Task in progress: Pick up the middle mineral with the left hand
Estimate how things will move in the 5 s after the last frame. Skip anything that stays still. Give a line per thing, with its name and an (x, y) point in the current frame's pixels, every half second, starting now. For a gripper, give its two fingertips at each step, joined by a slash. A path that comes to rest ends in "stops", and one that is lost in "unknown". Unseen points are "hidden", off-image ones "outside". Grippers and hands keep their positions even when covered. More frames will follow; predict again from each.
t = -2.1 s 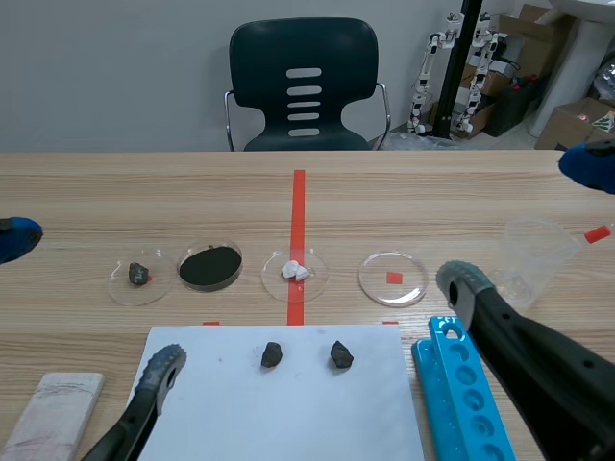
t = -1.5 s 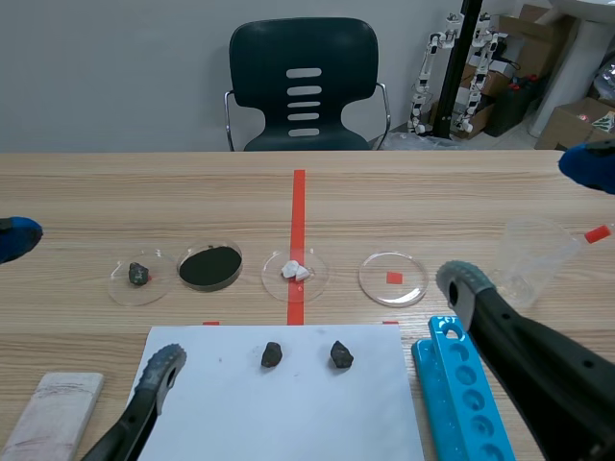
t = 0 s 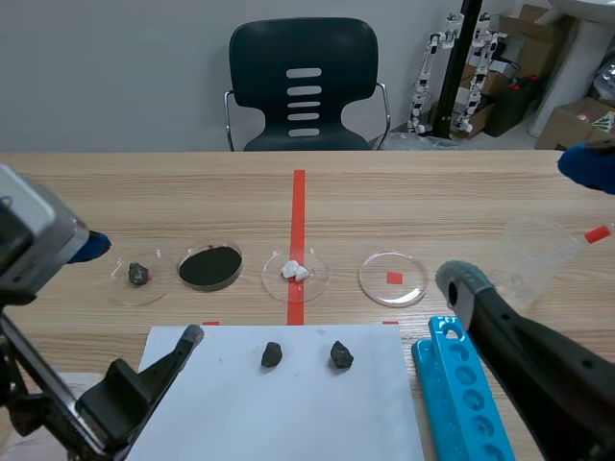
robot's left gripper: (102, 249)/(186, 322) (116, 249)/(198, 281) (154, 306)/(235, 319) (188, 329)/(268, 349) (202, 329)/(282, 342) (214, 337)/(293, 349) (220, 348)/(299, 351) (231, 353)/(311, 353) (236, 349)/(311, 344) (250, 349)/(290, 347) (249, 357)/(276, 356)

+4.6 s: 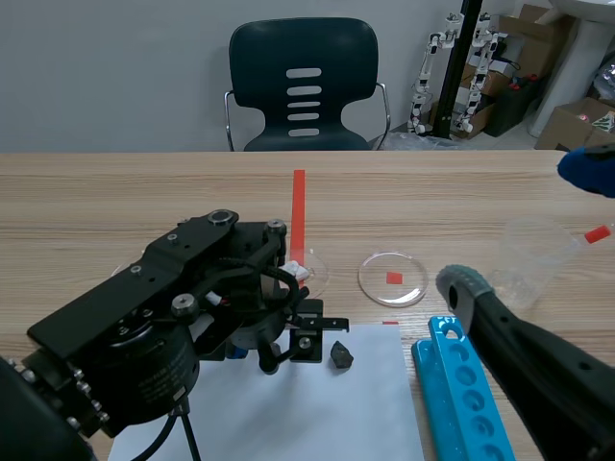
dark brown mineral rock: (272, 354) hidden hidden hidden hidden hidden hidden (255, 289) (246, 306) (236, 327) (232, 336)
robot's left gripper: (249, 349)/(289, 347) (249, 356)/(276, 355) (251, 352)/(274, 351) (258, 348)/(277, 347) (261, 349)/(272, 349) (260, 313)/(271, 313) (206, 276)/(218, 277) (238, 266)/(250, 275) (263, 340)/(274, 355) (230, 332)/(240, 346) (226, 326)/(236, 340)

